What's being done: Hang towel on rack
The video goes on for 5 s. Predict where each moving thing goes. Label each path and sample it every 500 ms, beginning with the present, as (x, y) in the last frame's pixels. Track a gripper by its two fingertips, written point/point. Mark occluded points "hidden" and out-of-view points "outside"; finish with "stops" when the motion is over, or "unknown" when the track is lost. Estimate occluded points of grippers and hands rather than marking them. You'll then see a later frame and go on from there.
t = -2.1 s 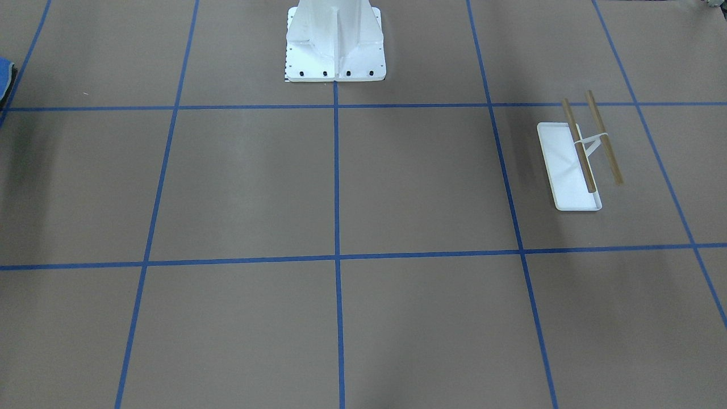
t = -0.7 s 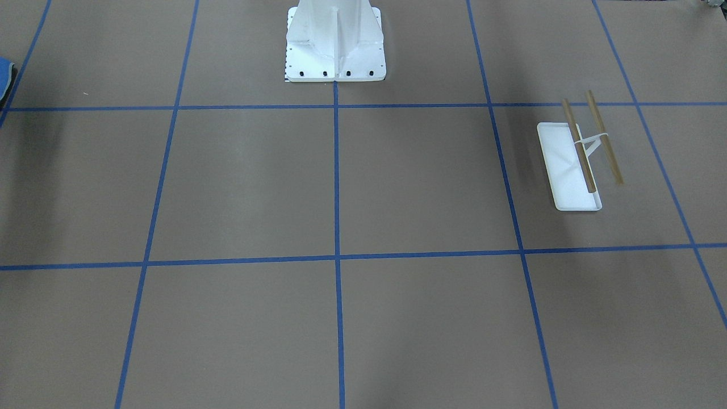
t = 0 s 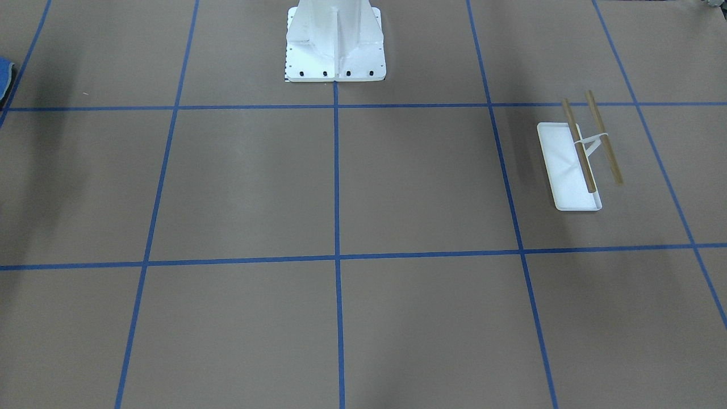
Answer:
grey and blue towel: (3, 81) (3, 81) (3, 81) (3, 81) (3, 81) (3, 81) (3, 81) (3, 81) (6, 87) (10, 100) (17, 115)
robot's right gripper: outside outside (5, 120)/outside (16, 116)/outside (16, 113)/outside (12, 113)/outside (9, 112)/outside (2, 112)/outside outside outside outside

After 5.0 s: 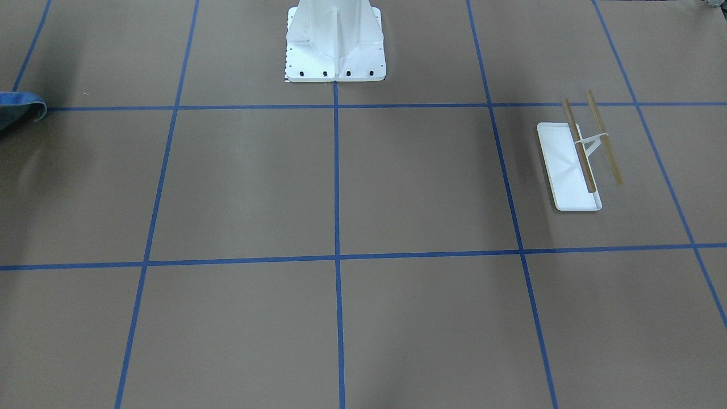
grey and blue towel: (14, 111) (68, 161) (124, 208) (197, 206) (277, 225) (325, 223) (343, 209) (353, 197) (362, 192) (369, 193) (376, 194)
robot's left gripper: outside outside (726, 178)/(688, 165) (634, 179)/(606, 175) (493, 156)/(470, 167) (441, 144)/(422, 163) (430, 152)/(419, 176) (420, 154)/(413, 178) (413, 148)/(405, 171) (404, 143)/(399, 165) (399, 155)/(398, 158)
robot's right gripper: outside outside (94, 150)/(94, 150) (191, 155)/(191, 155) (281, 182)/(280, 182) (341, 170)/(341, 170) (365, 153)/(365, 153) (379, 134)/(378, 134) (391, 125)/(391, 125) stops

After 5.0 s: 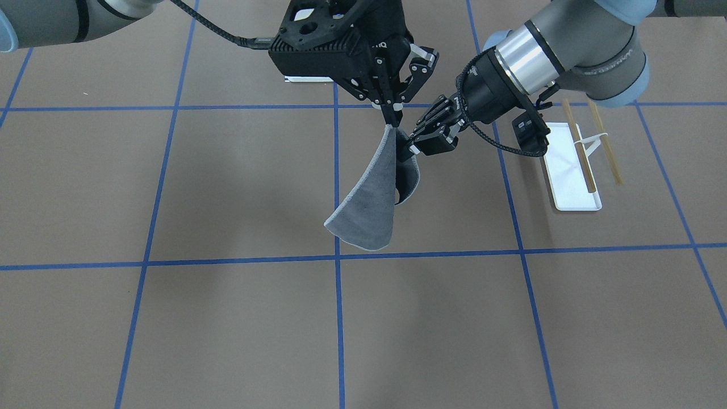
grey and blue towel: (376, 194) (376, 190) (399, 184) (436, 176) (473, 165) (509, 136) (548, 145) (583, 153) (588, 152) stops
robot's left gripper: (399, 154)/(398, 159) (399, 157)/(399, 157) (402, 156)/(402, 156) (447, 145)/(447, 145) (497, 131)/(497, 131) (535, 112)/(534, 112) (594, 124)/(594, 124) (641, 129)/(641, 129) (656, 131)/(656, 131) (661, 136)/(661, 136) (667, 141)/(659, 136)
robot's right gripper: (395, 127)/(394, 127) (392, 128)/(390, 128) (351, 109)/(308, 109) (236, 107)/(187, 108) (185, 131)/(135, 130) (154, 147)/(101, 144) (144, 153)/(91, 149) stops

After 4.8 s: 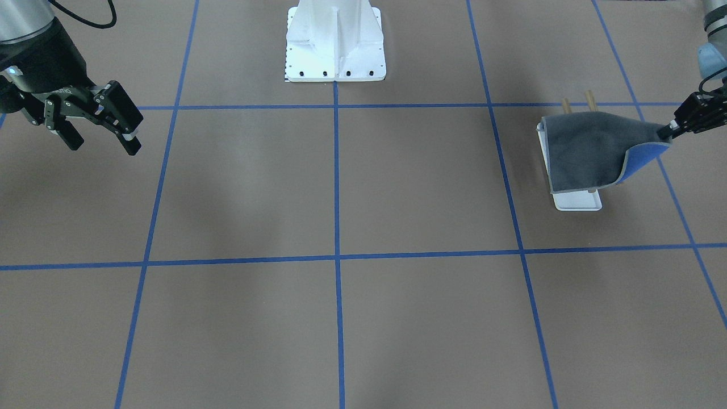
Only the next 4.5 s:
robot's left gripper: (663, 139)/(661, 137) (677, 145)/(662, 136) outside/(701, 170) outside outside outside outside outside stops
robot's right gripper: (142, 155)/(90, 150) (140, 156)/(88, 152) (108, 169)/(52, 165) (49, 174)/outside (10, 161)/outside outside outside outside stops

